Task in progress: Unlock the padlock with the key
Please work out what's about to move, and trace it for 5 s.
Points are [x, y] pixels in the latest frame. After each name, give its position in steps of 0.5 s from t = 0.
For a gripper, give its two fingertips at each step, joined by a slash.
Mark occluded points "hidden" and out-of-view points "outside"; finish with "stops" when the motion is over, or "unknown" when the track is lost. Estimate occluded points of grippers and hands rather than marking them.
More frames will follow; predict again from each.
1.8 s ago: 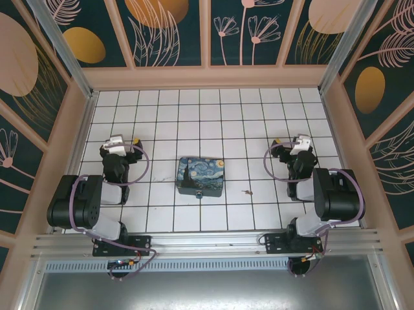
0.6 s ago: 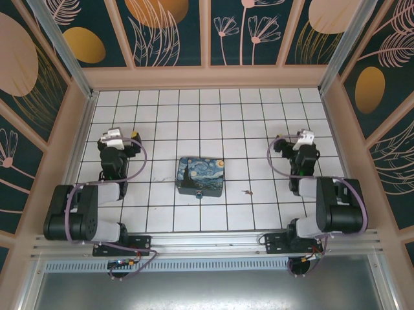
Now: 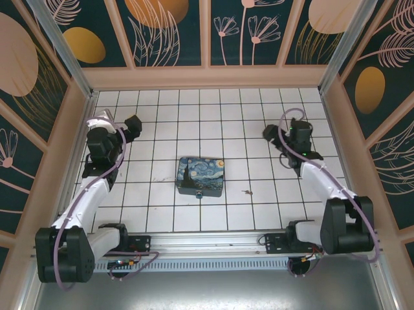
Starry Night tin box: [201, 176] [201, 176] [201, 176] [201, 170] [201, 163] stops
small blue padlock: [199, 195] [199, 195] [199, 195] [200, 189] [201, 180] stops
robot's left gripper: [114, 124]/[134, 116] [155, 154]/[170, 148] [170, 169]/[183, 165] [178, 171]/[188, 168] [178, 162]/[192, 159] [170, 148]/[188, 145] [171, 151]/[188, 144] [174, 154]/[190, 146] [177, 153]/[192, 145] stops
robot's right gripper: [268, 130]/[282, 140] [223, 161]/[237, 167] [219, 168]/[229, 172] [217, 162]/[222, 164] [215, 152]/[227, 157] [237, 160]/[254, 167] [245, 182]/[258, 186] [237, 188]/[248, 190] [232, 187]/[243, 188] [235, 194]/[246, 194] [237, 195]/[245, 196]

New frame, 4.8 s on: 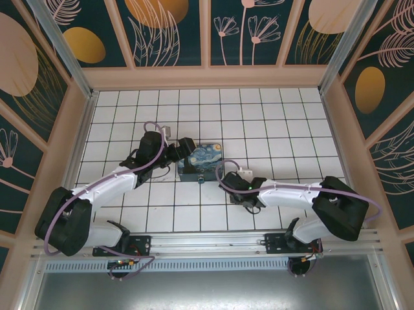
small metal key: hidden hidden hidden hidden hidden hidden [206, 143] [199, 139] stops
robot's left gripper: [179, 152]/[194, 144] [179, 152]/[194, 144] [180, 152]/[195, 144] [182, 151]/[196, 143] [187, 149]/[198, 140] [198, 145]/[201, 131] [200, 141]/[197, 125] [200, 140]/[196, 125] [199, 139]/[195, 127] [198, 139]/[195, 128] [197, 138]/[194, 131]
robot's right gripper: [236, 194]/[245, 195] [238, 196]/[246, 197] [240, 195]/[240, 195] [239, 186]/[239, 186] [237, 179]/[238, 179] [222, 145]/[222, 145] [210, 135]/[210, 135] [201, 130]/[201, 130] [199, 131]/[199, 131] [201, 133]/[201, 133] [204, 134]/[204, 134]

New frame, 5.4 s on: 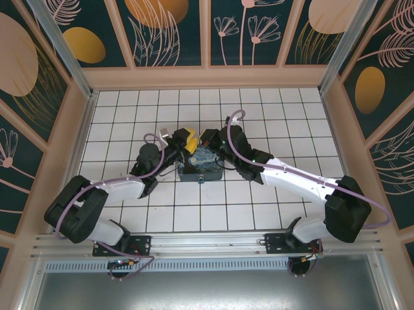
robot's right gripper: [204, 134]/[204, 134] [203, 132]/[203, 132] [196, 135]/[196, 135] [196, 137]/[196, 137] [198, 138]/[198, 138] [201, 141]/[201, 141] [201, 141]/[201, 141] [201, 140]/[201, 140] [201, 140]/[201, 140] [201, 140]/[201, 140] [198, 134]/[198, 134]

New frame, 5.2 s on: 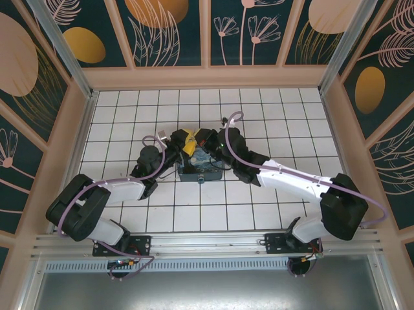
robot's right gripper: [197, 133]/[197, 133] [194, 136]/[194, 136] [195, 137]/[195, 137] [196, 137]/[196, 137] [197, 138]/[197, 138] [197, 138]/[197, 138] [189, 135]/[189, 135] [192, 142]/[193, 142] [197, 138]/[197, 138] [198, 139]/[198, 139] [207, 139]/[213, 145]

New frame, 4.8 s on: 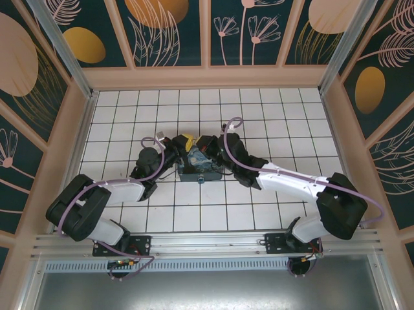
small metal key: [195, 141] [200, 134] [203, 137] [202, 138] [201, 139] [201, 139] [201, 139] [201, 139] [201, 139] [201, 139] [202, 136]
robot's left gripper: [192, 137]/[192, 136] [199, 128]/[200, 128] [203, 130]/[203, 130] [205, 131]/[205, 131] [203, 132]/[203, 132] [203, 132]/[203, 132] [202, 133]/[203, 131] [202, 133]/[202, 131] stops
robot's right gripper: [199, 140]/[199, 140] [224, 139]/[232, 146] [212, 138]/[216, 140] [205, 136]/[209, 137] [203, 137]/[204, 137] [203, 137]/[203, 137] [203, 137]/[203, 137] [204, 138]/[204, 138] [204, 138]/[204, 138] [205, 138]/[205, 138] [213, 135]/[217, 138]

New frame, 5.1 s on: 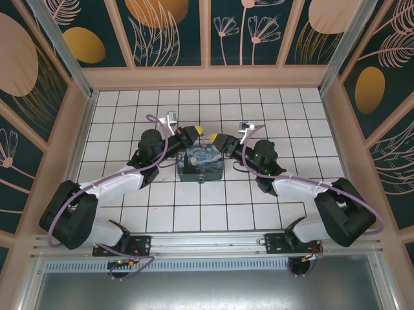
small metal key: [202, 135] [201, 133] [201, 132] [200, 132] [200, 131] [200, 131] [199, 131] [204, 137] [207, 136] [205, 141] [202, 145]
robot's left gripper: [201, 129]/[201, 128] [201, 126]/[201, 126] [201, 126]/[201, 125] [201, 125]/[201, 125] [200, 125]/[200, 125] [200, 125]/[200, 125] [200, 125]/[200, 125] [193, 130]/[199, 124] [179, 151]/[191, 146] [180, 176]/[190, 173] [189, 181]/[199, 181]
robot's right gripper: [212, 135]/[216, 136] [203, 133]/[205, 134] [202, 132]/[204, 133] [203, 129]/[204, 131] [202, 128]/[203, 129] [202, 129]/[202, 130] [201, 130]/[202, 130] [206, 135]/[206, 135] [212, 137]/[212, 137] [207, 142]/[207, 142] [208, 148]/[208, 148]

